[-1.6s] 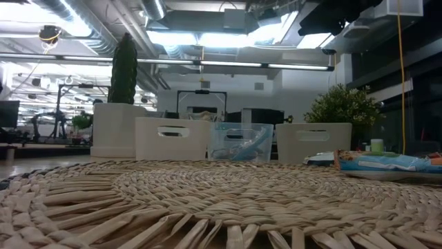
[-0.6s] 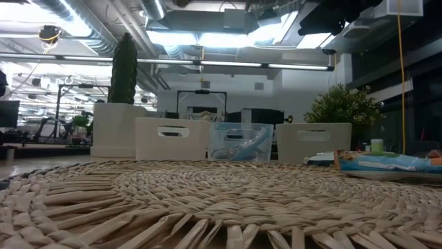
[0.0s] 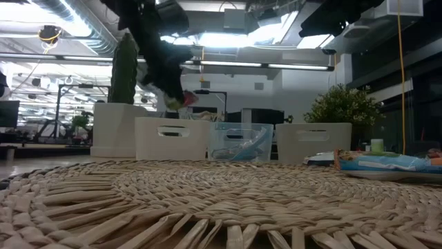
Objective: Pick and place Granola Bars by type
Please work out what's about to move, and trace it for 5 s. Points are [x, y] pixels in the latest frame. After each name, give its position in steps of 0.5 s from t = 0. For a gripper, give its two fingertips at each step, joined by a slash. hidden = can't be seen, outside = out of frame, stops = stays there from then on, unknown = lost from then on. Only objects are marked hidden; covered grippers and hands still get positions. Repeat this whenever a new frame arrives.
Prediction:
blue and orange granola bar: [428, 158] [428, 158] [428, 158] [428, 158] [428, 158] [428, 158] [428, 158] [428, 158] [431, 158] [430, 102] hidden
robot's left gripper: [181, 101]/[181, 101] [177, 107]/[179, 107] [187, 68]/[192, 61] outside [175, 15]/[179, 9] stops
robot's right gripper: [303, 27]/[301, 34] [303, 26]/[301, 34] [303, 26]/[301, 34] outside [389, 2]/[395, 16] outside outside outside outside outside outside

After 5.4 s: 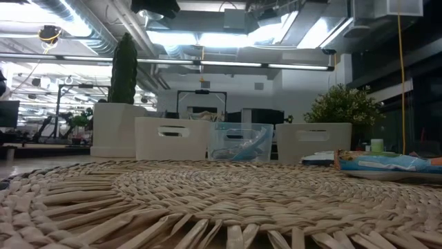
blue and orange granola bar: hidden [311, 5] [310, 89] hidden hidden hidden hidden hidden hidden hidden hidden
blue and orange granola bar: [391, 166] [391, 166] [391, 166] [391, 166] [391, 166] [391, 166] [391, 166] [391, 168] [390, 143] hidden hidden
robot's left gripper: [175, 18]/[179, 12] [175, 19]/[178, 13] [174, 19]/[178, 14] [178, 27]/[182, 22] [179, 27]/[182, 23] [179, 27]/[181, 23] [176, 29]/[178, 25] stops
robot's right gripper: outside [301, 5]/[302, 7] [309, 87]/[310, 88] [304, 98]/[306, 100] [345, 67]/[349, 72] [377, 31]/[385, 43] [399, 89]/[414, 108] [396, 183]/[410, 182] [406, 169]/[408, 170] [349, 9]/[350, 10] outside

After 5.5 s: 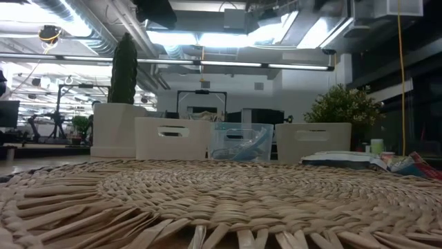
red and teal granola bar: [412, 165] [412, 165] [412, 165] [412, 165] [412, 165] [412, 165] [412, 166] [412, 166] [412, 167] [415, 149] [399, 60]
robot's left gripper: [174, 29]/[176, 23] [174, 29]/[176, 23] [174, 29]/[176, 23] [172, 31]/[174, 25] [167, 35]/[168, 29] stops
robot's right gripper: [319, 7]/[319, 8] [317, 102]/[317, 102] [311, 103]/[315, 106] [336, 76]/[344, 81] [386, 18]/[395, 25] [392, 66]/[414, 76] [402, 130]/outside [395, 164]/[432, 176] [414, 176]/[431, 181] outside outside

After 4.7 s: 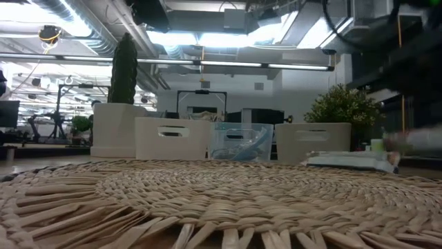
red and teal granola bar: [416, 142] [388, 6] hidden hidden [194, 46] [180, 86] hidden hidden hidden hidden hidden
robot's left gripper: [167, 32]/[167, 26] [167, 32]/[167, 26] [168, 32]/[168, 25] outside outside outside outside stops
robot's right gripper: outside [370, 11]/[371, 14] outside outside [201, 49]/[201, 51] [188, 92]/[189, 93] [182, 85]/[185, 91] [214, 38]/[218, 44] outside outside [345, 47]/[345, 56]

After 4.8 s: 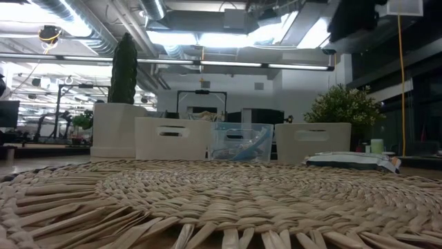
white and navy granola bar: [353, 162] [353, 162] [353, 162] [351, 162] [345, 84] hidden hidden hidden [316, 108] hidden hidden
robot's left gripper: outside outside outside outside outside outside outside outside outside outside [123, 7]/[126, 1]
robot's right gripper: [330, 30]/[331, 38] [366, 85]/[367, 93] [362, 137]/[370, 147] [363, 172]/[370, 175] [377, 124]/[377, 126] outside outside [325, 14]/[326, 15] [318, 102]/[319, 103] [312, 99]/[320, 104] outside/[314, 3]

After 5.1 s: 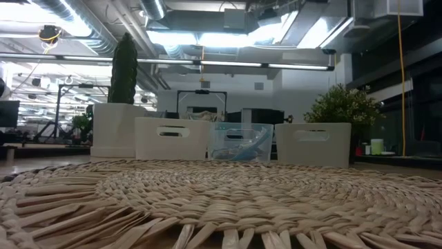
robot's left gripper: outside outside [123, 27]/[117, 14] [124, 76]/[120, 68] stops
robot's right gripper: outside outside outside [306, 5]/[304, 13] [333, 35]/[328, 44] [350, 65]/[340, 73] [359, 68]/[348, 76] [372, 38]/[360, 48] stops

